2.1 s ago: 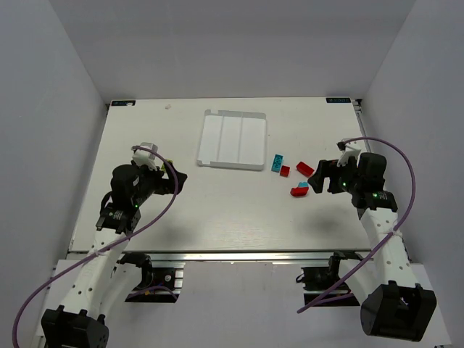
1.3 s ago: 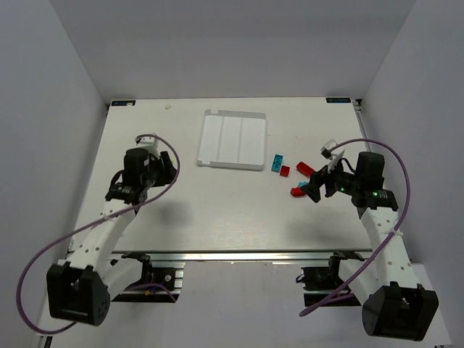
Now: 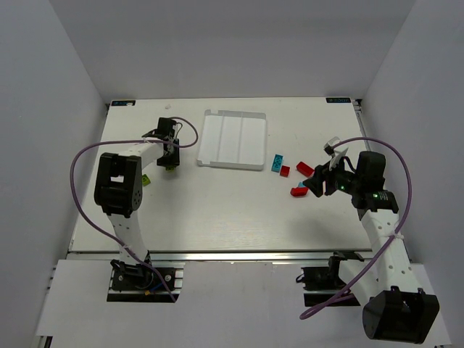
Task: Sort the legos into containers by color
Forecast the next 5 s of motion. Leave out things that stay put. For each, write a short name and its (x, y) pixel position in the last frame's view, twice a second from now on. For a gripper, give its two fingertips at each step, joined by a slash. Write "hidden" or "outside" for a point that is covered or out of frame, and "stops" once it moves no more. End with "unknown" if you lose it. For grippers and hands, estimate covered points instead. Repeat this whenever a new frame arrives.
lime green lego brick: (170, 165) hidden (207, 141) (212, 144) stops
lime green lego brick: (145, 180) (145, 180) hidden hidden (145, 180) hidden (145, 180) (145, 180) (156, 170) (195, 139) (207, 141)
robot's left gripper: (166, 165)/(174, 165) (183, 138)/(191, 137) (205, 139)/(212, 139) (202, 133)/(214, 133) (199, 144)/(199, 144) (149, 175)/(170, 165) (137, 189)/(154, 178) (139, 185)/(150, 178) (148, 179)/(155, 175) (196, 139)/(202, 137) (202, 141)/(213, 137)
robot's right gripper: (304, 181)/(314, 174) (308, 178)/(308, 178) (308, 180)/(308, 179) (305, 182)/(311, 178) (298, 188)/(309, 179) (274, 189)/(283, 178) (276, 176)/(286, 167) (279, 174)/(290, 166) (282, 172)/(293, 165) (286, 169)/(291, 166) (287, 170)/(295, 164)

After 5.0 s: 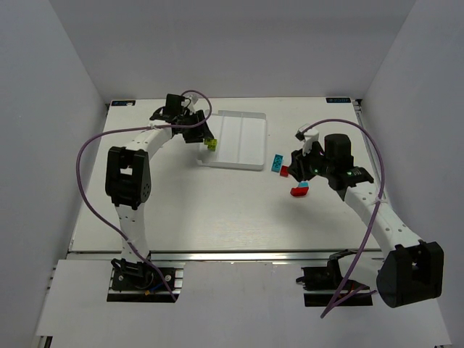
lime green lego brick: (207, 141) (210, 159) stops
lime green lego brick: hidden (137, 176) (137, 176) hidden (137, 176) (140, 175) hidden (210, 145) (209, 152) stops
robot's left gripper: (203, 140)/(213, 137) (196, 147)/(197, 146) (145, 179)/(165, 166) (132, 196)/(148, 182) (131, 181)/(144, 169) (137, 180)/(143, 174) (182, 149)/(188, 145) (203, 140)/(211, 136) (206, 138)/(209, 136) (190, 157)/(203, 158) (187, 169)/(200, 172)
robot's right gripper: (287, 169)/(295, 164) (287, 172)/(298, 164) (284, 177)/(298, 165) (285, 177)/(298, 166) (286, 177)/(300, 165) (288, 176)/(302, 165) (294, 173)/(295, 172) (293, 175)/(297, 172) (294, 175)/(301, 170) (297, 168)/(309, 162) (299, 170)/(312, 162)

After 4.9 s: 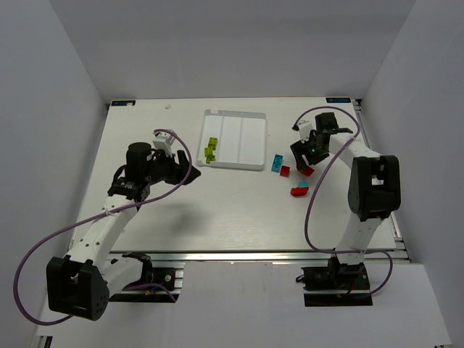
long red lego brick: (304, 169) (305, 168) (277, 135) (260, 143) (254, 146) stops
small square red lego brick: (285, 171) (285, 171) (285, 171) (285, 171) (285, 171) (285, 171) (285, 171) (285, 172) hidden (259, 157) (259, 157)
robot's left gripper: (187, 170)/(200, 172) (185, 168)/(199, 171) (186, 169)/(199, 172) (190, 170)/(203, 175) (206, 177)/(208, 178) (210, 185)/(221, 190) (209, 183)/(219, 189) (208, 183)/(219, 189) (208, 183)/(219, 188) (209, 183)/(220, 189) (248, 193)/(251, 195)
robot's right gripper: (299, 169)/(312, 161) (304, 172)/(310, 168) (275, 141)/(281, 136) (257, 148)/(268, 141) (270, 147)/(273, 145) (285, 177)/(296, 165) (284, 178)/(292, 166) (285, 175)/(288, 170) (256, 147)/(259, 141) (253, 156)/(260, 146) (301, 140)/(301, 140)

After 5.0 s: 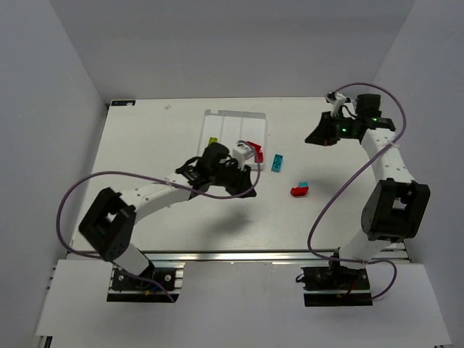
rounded red lego brick: (299, 191) (299, 191) (299, 191) (299, 191) (301, 191) (289, 199) (277, 204) (273, 203) hidden hidden hidden
small square teal lego brick: (303, 186) (303, 186) (303, 186) (303, 186) hidden hidden hidden hidden hidden hidden (255, 200)
robot's left gripper: (253, 192)/(256, 194) (282, 192)/(289, 206) (285, 183)/(292, 198) (293, 182)/(298, 196) (301, 187)/(303, 191) (290, 194)/(292, 199) (274, 200)/(276, 205) (269, 198)/(272, 205) (267, 201)/(269, 207) (260, 198)/(262, 205) (246, 205)/(247, 212)
robot's right gripper: (304, 141)/(305, 140) (314, 163)/(321, 158) (321, 157)/(332, 152) (329, 154)/(339, 151) (329, 155)/(339, 153) (329, 158)/(341, 156) (330, 157)/(342, 155) (330, 157)/(341, 156) (330, 157)/(341, 156) (311, 170)/(318, 166) (270, 184)/(270, 180)

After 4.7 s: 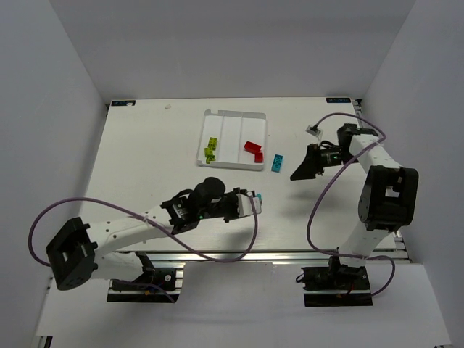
rounded red lego brick: hidden hidden hidden hidden (251, 208) (244, 206) (230, 204) (223, 204) (235, 188) (259, 159) hidden
small square teal lego brick: (257, 199) (252, 201) (255, 199) (256, 199) (254, 188) (249, 168) (238, 151) (232, 147) hidden hidden hidden
robot's left gripper: (250, 201)/(252, 209) (245, 203)/(246, 210) (248, 201)/(249, 208) (250, 199)/(251, 207) (248, 198)/(249, 205) (239, 205)/(240, 212) (221, 206)/(224, 213) (217, 203)/(221, 210) (221, 200)/(225, 206) (253, 163)/(258, 167) (255, 153)/(261, 157)
robot's right gripper: (290, 178)/(293, 174) (262, 191)/(263, 189) (254, 196)/(256, 193) (253, 197)/(253, 196) (251, 193)/(251, 193) (248, 174)/(249, 172) (237, 147)/(240, 144) (226, 139)/(232, 135) (230, 141)/(239, 135) (288, 132)/(303, 127) (304, 141)/(313, 137)

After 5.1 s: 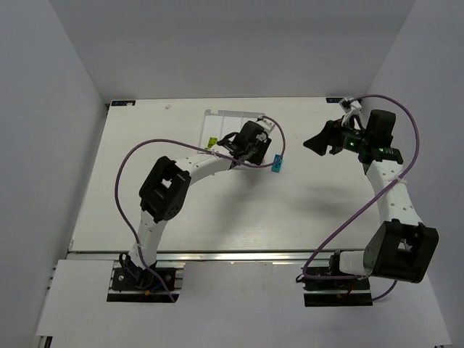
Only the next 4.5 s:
long teal lego brick: (277, 163) (277, 163) (277, 163) (277, 163) (277, 163) (278, 164) (260, 147) (236, 140) (229, 153) (228, 157)
robot's left gripper: (251, 151)/(261, 157) (245, 148)/(249, 150) (191, 179)/(212, 188) (183, 177)/(205, 185) (183, 177)/(204, 185) (182, 177)/(204, 184) (181, 176)/(203, 184) (180, 177)/(202, 184) (180, 177)/(202, 184) (184, 177)/(206, 187)
robot's right gripper: (304, 142)/(315, 138) (299, 156)/(307, 154) (280, 150)/(292, 148) (270, 154)/(286, 153) (273, 157)/(287, 157) (275, 159)/(283, 159) (262, 138)/(269, 136) (225, 134)/(232, 132) (224, 139)/(237, 135) (258, 149)/(276, 137)

